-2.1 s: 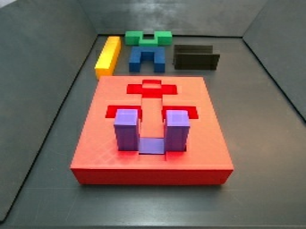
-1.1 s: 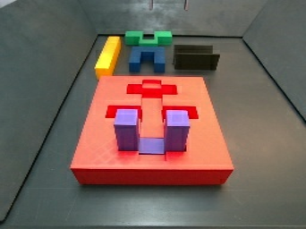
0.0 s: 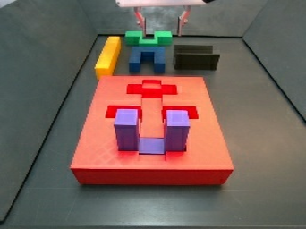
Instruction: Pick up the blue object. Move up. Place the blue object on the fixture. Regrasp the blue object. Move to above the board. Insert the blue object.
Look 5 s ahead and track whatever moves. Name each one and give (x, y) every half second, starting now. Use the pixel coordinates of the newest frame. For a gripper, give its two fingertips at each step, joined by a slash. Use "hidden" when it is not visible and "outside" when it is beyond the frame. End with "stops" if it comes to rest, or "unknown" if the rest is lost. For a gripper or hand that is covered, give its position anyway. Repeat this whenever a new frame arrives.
gripper: (178, 33)/(145, 34) (180, 40)/(148, 41) (176, 45)/(145, 44) (174, 48)/(143, 48) (172, 49)/(142, 49) (172, 51)/(142, 50) (171, 56)/(142, 55) (174, 57)/(145, 56) (174, 60)/(145, 59) (167, 65)/(138, 62) (167, 65)/(138, 62)

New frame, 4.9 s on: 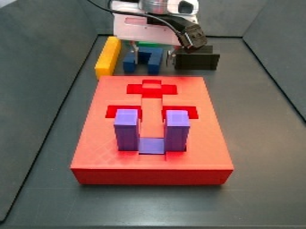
blue U-shaped block: (143, 59) (143, 59) (143, 59) (143, 59) (143, 58) (141, 57) (140, 56) (141, 52) (139, 44) (140, 40) (150, 27)
gripper: (167, 64)/(138, 62) (167, 65)/(138, 61) (167, 67)/(138, 62) (166, 71)/(138, 67) (158, 69)/(145, 67) (156, 68)/(144, 66) (157, 68)/(145, 67) (160, 64)/(147, 63) (158, 55)/(144, 53) (157, 54)/(144, 52) (171, 33)/(156, 31)

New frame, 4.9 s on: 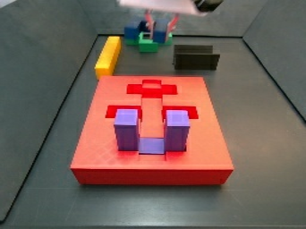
blue U-shaped block: (147, 30) (162, 16) (179, 22) (192, 28) (201, 32) (199, 36) (196, 39) (197, 40) (197, 40) (204, 43) (203, 45)
gripper: (168, 38)/(153, 36) (183, 23)/(168, 21) (200, 22)/(185, 23) (214, 23)/(198, 26) (222, 25)/(207, 29) (219, 32)/(205, 35) (217, 38)/(203, 37) (218, 39)/(204, 39) (220, 41)/(206, 40) (226, 39)/(212, 40) (224, 43)/(210, 44)

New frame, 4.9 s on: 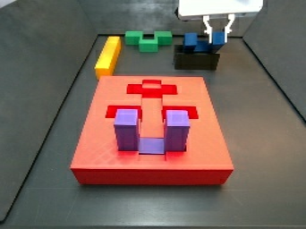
gripper: (225, 41)/(211, 42) (222, 48)/(208, 48) (232, 39)/(200, 39) (238, 12)/(204, 11) (243, 19)/(207, 14) (247, 27)/(210, 21) (248, 33)/(208, 27) (248, 42)/(207, 36) (247, 54)/(205, 46) (248, 46)/(207, 41) (246, 34)/(207, 33)

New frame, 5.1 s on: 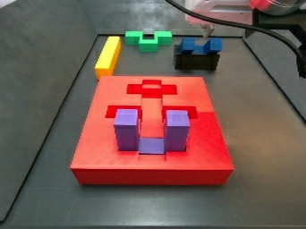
blue U-shaped block: (200, 49) (200, 49) (200, 49) (200, 49) (200, 49) (201, 49) (199, 49) (196, 49) (196, 47) (196, 41) hidden
gripper: (246, 34)/(206, 33) (243, 30)/(207, 30) (239, 40)/(207, 40) (235, 43)/(205, 42) (231, 47)/(202, 45) (227, 50)/(199, 48) (218, 49)/(205, 48) (215, 49)/(202, 48) (215, 49)/(202, 48) (219, 30)/(205, 29) outside

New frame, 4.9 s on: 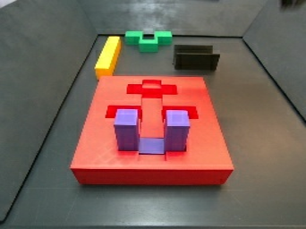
blue U-shaped block: hidden hidden hidden hidden hidden hidden (179, 2) (169, 20) (156, 39) (155, 51) (157, 60)
gripper: outside outside outside outside outside outside outside outside/(182, 3) (185, 29)/(164, 32) (183, 44)/(162, 46) (188, 52)/(167, 54)

